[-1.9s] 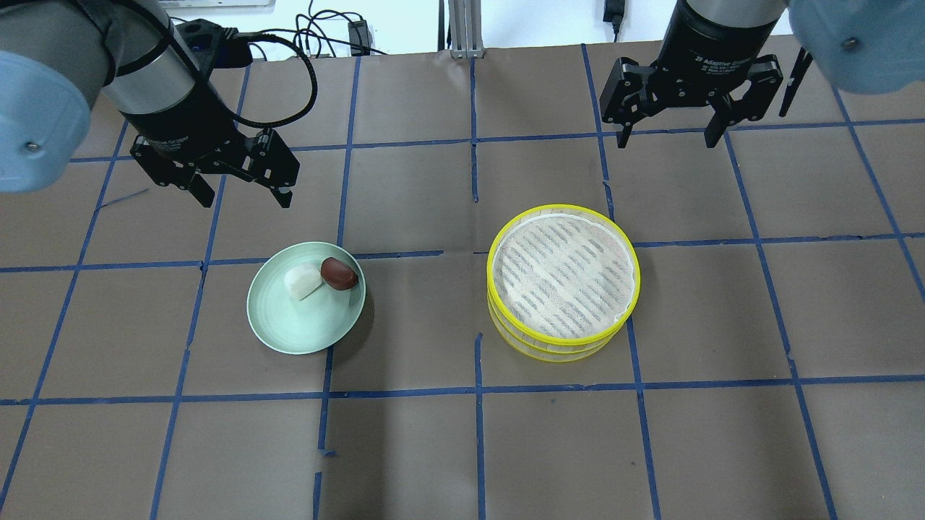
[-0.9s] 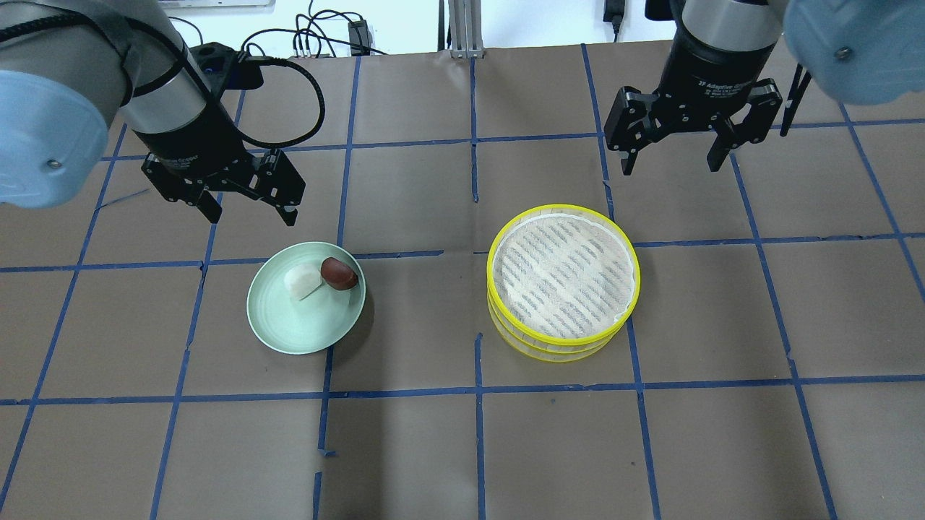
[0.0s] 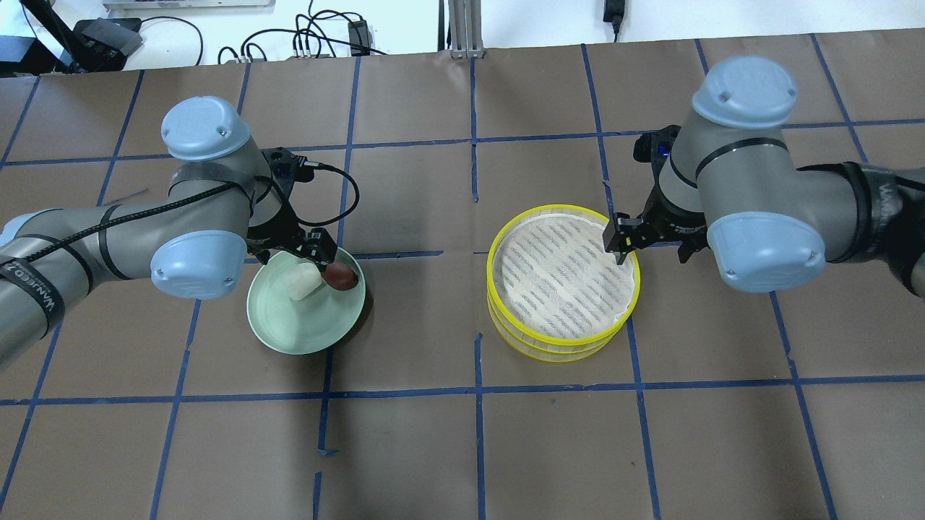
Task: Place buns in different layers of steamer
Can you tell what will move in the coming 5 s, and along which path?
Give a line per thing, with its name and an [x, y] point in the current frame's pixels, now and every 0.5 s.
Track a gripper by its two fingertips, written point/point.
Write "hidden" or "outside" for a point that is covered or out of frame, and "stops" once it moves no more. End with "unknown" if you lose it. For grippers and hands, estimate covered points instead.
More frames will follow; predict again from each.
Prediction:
white bun: [303, 282] [303, 282] [305, 282] [304, 280] [303, 280] [301, 281] [305, 278] [303, 251] [373, 247] [469, 260] [534, 267]
yellow-rimmed steamer layer: [562, 277] [562, 277] [562, 277] [570, 272] [567, 269] [615, 241] [694, 234] [711, 239] stops
robot's left gripper: [271, 260]/[324, 267] [252, 264]/[303, 268] [251, 260]/[302, 262] [253, 248]/[306, 248] [271, 269]/[323, 265] [279, 283]/[320, 281] [299, 281]/[302, 281] [294, 254]/[297, 253] [371, 246]/[372, 246] [472, 259]/[474, 258] [523, 271]/[536, 261]
robot's right gripper: [620, 255]/[678, 254] [622, 266]/[675, 266] [623, 267]/[668, 267] [639, 267]/[648, 267] [635, 262]/[640, 262] [676, 232]/[681, 232] [766, 218]/[771, 217] [779, 221]/[784, 220] [777, 233]/[782, 232] stops

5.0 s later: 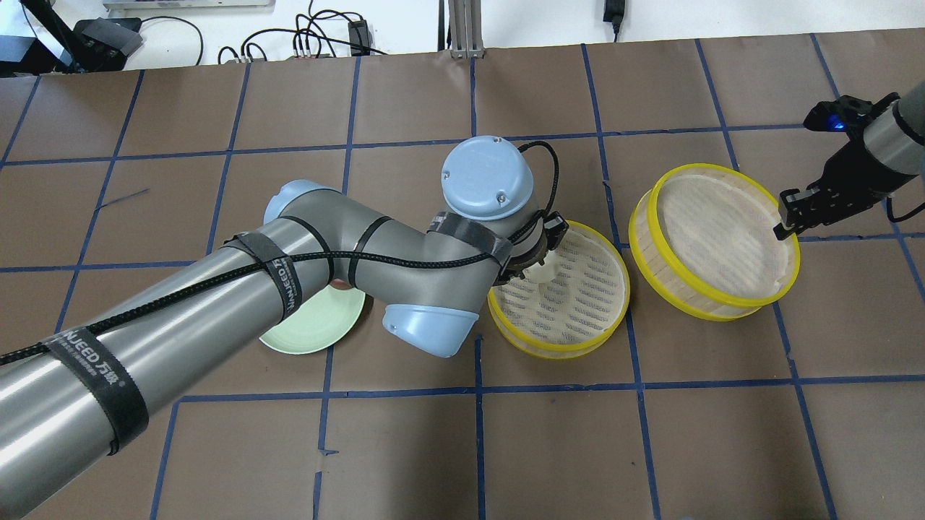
dark brown bun: [338, 273] [338, 273] [338, 273] [338, 273] [338, 273] [338, 273] [338, 274] [336, 274] [338, 265] [360, 245] [456, 225]
yellow-rimmed steamer layer: [714, 241] [673, 250] [631, 258] [605, 261] [579, 263] [564, 266] [565, 272] stops
robot's left gripper: [522, 272]/[538, 261] [456, 255]/[507, 241] [339, 233]/[393, 230] [295, 250]/[348, 249] [294, 266]/[344, 264] [300, 264]/[349, 260] [310, 273]/[355, 268] [328, 278]/[343, 277] [331, 265]/[334, 265] [358, 245]/[362, 244] [461, 218]/[465, 215]
robot's right gripper: [779, 233]/[783, 233] [774, 233]/[778, 233] [699, 235]/[704, 234] [643, 239]/[648, 238] [636, 246]/[641, 245] [632, 249]/[636, 249] [633, 256]/[638, 255] [633, 259]/[638, 258] [629, 261]/[634, 260] [630, 254]/[654, 250] [621, 186]/[686, 177]

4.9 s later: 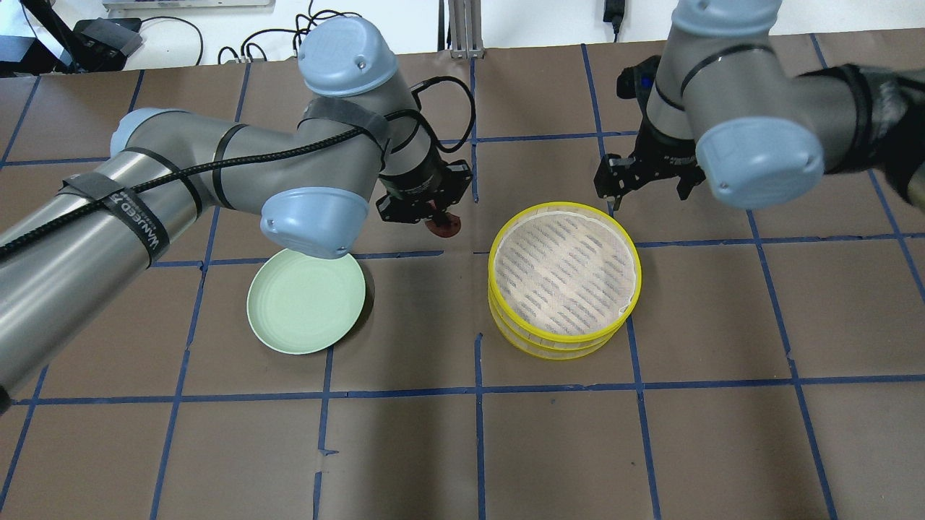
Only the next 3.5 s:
dark brown bun: [442, 222] [516, 234] [555, 257] [566, 288] [573, 309] stops
robot's left gripper: [440, 222]/[444, 220] [525, 223]/[529, 219] [534, 246]/[567, 220] [432, 215]/[489, 194] [284, 196]/[348, 186] [178, 212]/[255, 204] [191, 205]/[265, 198] [210, 199]/[280, 194]
robot's right gripper: [619, 203]/[676, 195] [638, 140]/[715, 133] [643, 138]/[724, 132] [643, 146]/[722, 141] [639, 146]/[718, 142] stops

